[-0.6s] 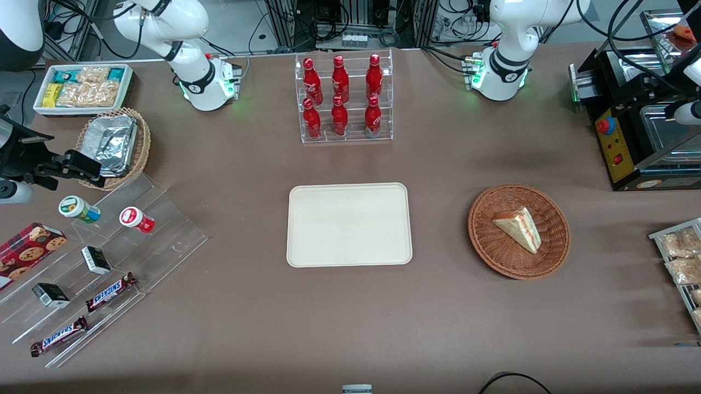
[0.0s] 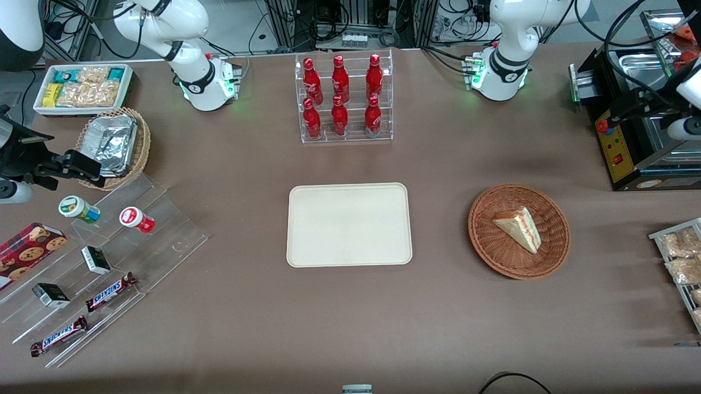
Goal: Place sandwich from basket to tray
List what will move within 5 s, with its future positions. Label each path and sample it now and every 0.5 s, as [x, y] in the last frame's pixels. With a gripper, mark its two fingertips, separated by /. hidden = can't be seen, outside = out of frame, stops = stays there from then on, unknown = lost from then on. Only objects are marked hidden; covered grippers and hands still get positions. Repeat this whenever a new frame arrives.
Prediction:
triangular sandwich: [519, 229] [519, 229] [519, 229] [519, 229] [519, 229] [523, 225] [530, 217] [460, 207] [377, 218] [343, 221] [343, 221]
gripper: [611, 123]/[659, 123] [596, 168]/[638, 160] [550, 218]/[575, 196] [525, 221]/[544, 199] [518, 225]/[534, 204] [513, 227]/[524, 213] [529, 208]/[534, 203] [453, 187]/[458, 185] [367, 201]/[372, 200] [340, 206]/[345, 205] [338, 209]/[349, 208]

